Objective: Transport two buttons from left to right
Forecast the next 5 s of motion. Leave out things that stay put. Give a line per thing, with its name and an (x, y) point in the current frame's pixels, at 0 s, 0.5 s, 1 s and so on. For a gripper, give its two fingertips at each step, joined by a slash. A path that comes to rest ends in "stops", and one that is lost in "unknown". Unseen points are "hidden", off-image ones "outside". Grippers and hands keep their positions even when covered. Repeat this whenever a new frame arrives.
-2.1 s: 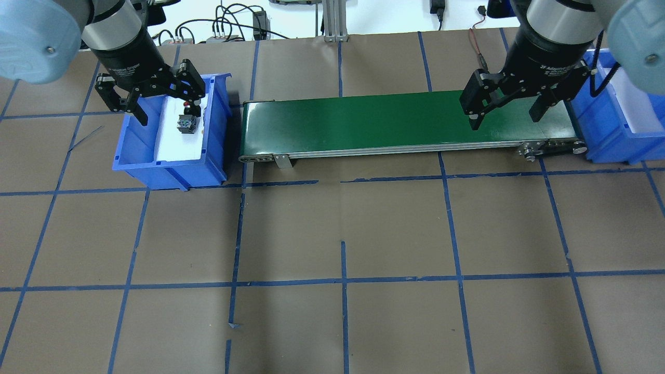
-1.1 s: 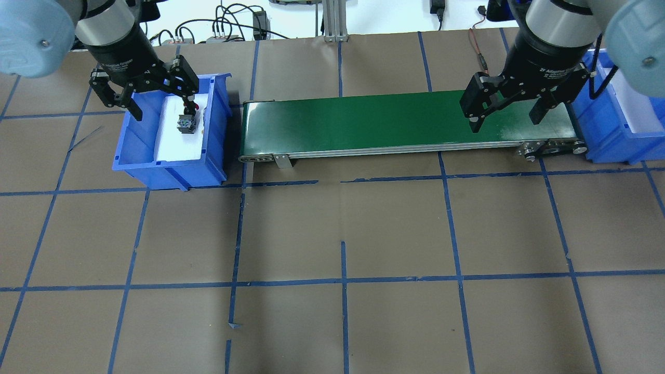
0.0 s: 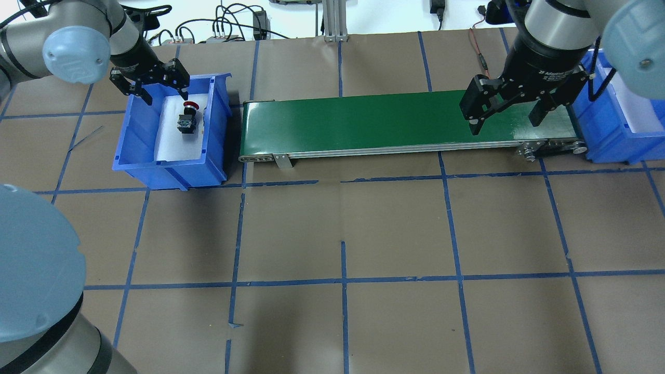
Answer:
red-capped push button: (188, 117) (188, 117) (188, 117) (188, 117) (188, 117) (188, 116) (184, 107) (165, 71) (207, 69) (252, 84) (267, 100)
robot's left gripper: (151, 102)/(185, 97) (167, 109)/(192, 106) (170, 114)/(195, 110) (173, 119)/(198, 115) (178, 125)/(200, 122) (182, 123)/(196, 121) (173, 107)/(188, 106) (151, 75)/(168, 73) (205, 74)/(223, 70) (257, 96)/(273, 94) (268, 114)/(284, 112)

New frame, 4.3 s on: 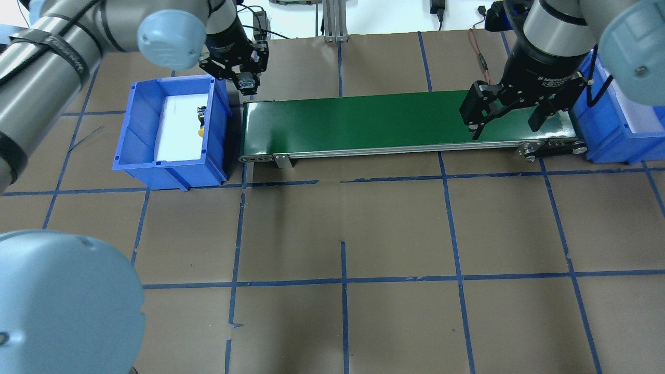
red-capped push button: (247, 79) (262, 95) (277, 111) (287, 119) (292, 119) (297, 119) (304, 118) (311, 118) (316, 118) (321, 117) (326, 117)
robot's left gripper: (247, 90)/(263, 87) (266, 108)/(282, 105) (269, 121)/(285, 118) (246, 109)/(283, 103) (197, 79)/(233, 75) (165, 74)/(198, 78) (160, 74)/(187, 89) (161, 77)/(180, 99) (178, 87)/(192, 111) (187, 95)/(200, 119) (189, 99)/(203, 123)

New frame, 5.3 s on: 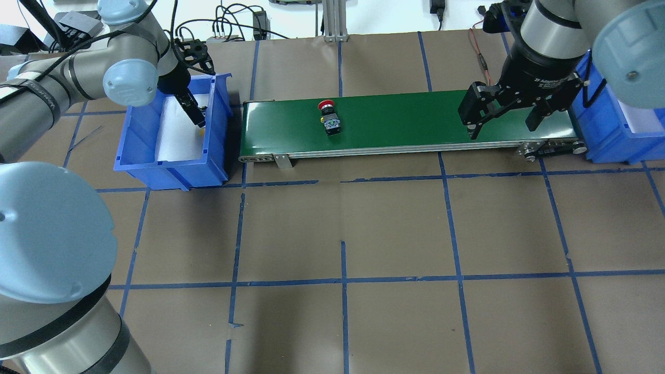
red-capped push button: (329, 117) (335, 117) (341, 116) (347, 116) (353, 115) (358, 115) (363, 115) (369, 115) (375, 115) (380, 114) (385, 114)
robot's left gripper: (189, 101)/(203, 124) (187, 97)/(198, 121) (187, 97)/(197, 121) (190, 103)/(199, 128) (195, 109)/(202, 133) (198, 110)/(205, 134) (197, 108)/(204, 134) (196, 108)/(204, 133) (196, 107)/(204, 133) (198, 108)/(206, 134) (202, 110)/(210, 133)
robot's right gripper: (473, 135)/(526, 128) (482, 127)/(534, 118) (492, 111)/(542, 105) (463, 115)/(507, 107) (424, 106)/(464, 97) (409, 100)/(447, 91) (391, 105)/(427, 94) (381, 109)/(417, 99) (374, 118)/(408, 107) (370, 123)/(404, 112) (372, 125)/(406, 116)

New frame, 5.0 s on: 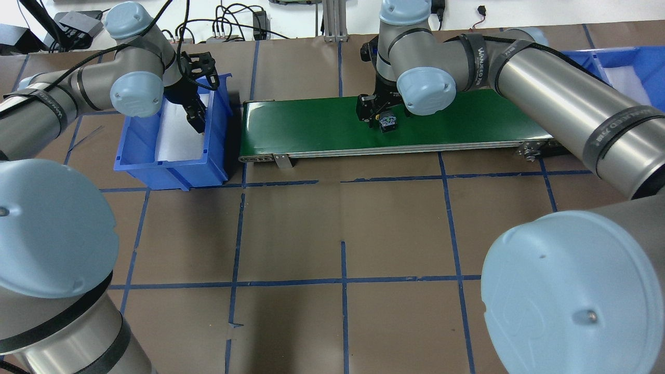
red-capped push button: (386, 114) (393, 114) (402, 113) (444, 97) (511, 82) (580, 85) (631, 83) (647, 83) (647, 90) (640, 97) (631, 101)
yellow-capped push button: (204, 122) (201, 120) (197, 116) (173, 104) (162, 94) (209, 94) (246, 98) (264, 105) (271, 108) (279, 114) (290, 122)
robot's left gripper: (203, 110)/(210, 133) (201, 110)/(208, 131) (195, 105)/(202, 126) (171, 89)/(180, 112) (152, 78)/(166, 102) (192, 80)/(213, 100) (232, 91)/(255, 104) (250, 101)/(274, 111) (255, 104)/(281, 114) (247, 93)/(277, 105) (217, 80)/(249, 91)
robot's right gripper: (372, 126)/(406, 116) (381, 129)/(411, 121) (396, 129)/(411, 125) (433, 112)/(449, 107) (511, 98)/(527, 93) (586, 101)/(602, 95) (635, 101)/(651, 95) (654, 99)/outside (652, 109)/outside (643, 113)/(658, 108) (635, 116)/(650, 111)

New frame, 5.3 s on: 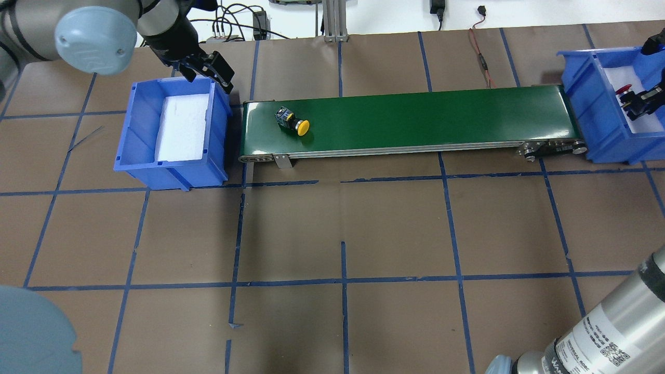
yellow-capped push button: (293, 122) (299, 121) (304, 121) (309, 121) (315, 120) (320, 120) (326, 119) (331, 119) (337, 119) (342, 118) (348, 118)
robot's left gripper: (194, 80)/(228, 91) (136, 90)/(174, 97) (118, 109)/(159, 111) (112, 121)/(159, 112) (105, 126)/(158, 118) (116, 116)/(169, 107) (118, 114)/(170, 105) (122, 111)/(173, 106) (130, 110)/(178, 111) (125, 105)/(175, 108) (122, 112)/(174, 115)
robot's right gripper: (634, 117)/(648, 112) (624, 120)/(653, 110) (628, 116)/(661, 104) (644, 100)/outside (659, 78)/outside (622, 55)/(661, 40) (565, 47)/(606, 33) (515, 53)/(557, 41) (473, 61)/(516, 49) (450, 77)/(492, 64) (435, 89)/(474, 72)

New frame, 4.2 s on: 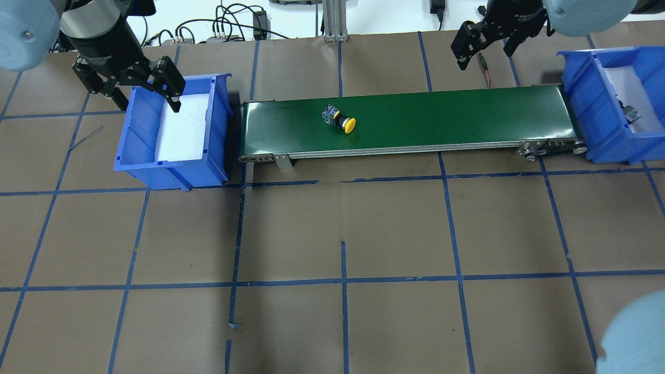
yellow-capped push button: (339, 118) (345, 118) (351, 118) (355, 118) (360, 118) (368, 117) (374, 117) (379, 118) (383, 118) (388, 118) (441, 105)
robot's left gripper: (129, 108)/(177, 109) (123, 105)/(174, 108) (119, 117)/(172, 121) (126, 173)/(180, 179) (135, 185)/(189, 194) (133, 191)/(186, 200) (90, 187)/(148, 202) (87, 183)/(146, 198) (91, 186)/(150, 199) (100, 188)/(157, 200) (102, 190)/(159, 202)
robot's right gripper: (462, 67)/(505, 55) (440, 83)/(481, 69) (432, 91)/(470, 74) (405, 102)/(440, 84) (388, 106)/(420, 88) (377, 107)/(408, 90) (363, 109)/(394, 92) (363, 115)/(393, 99) (366, 119)/(394, 103) (380, 121)/(393, 114) (398, 115)/(408, 109)

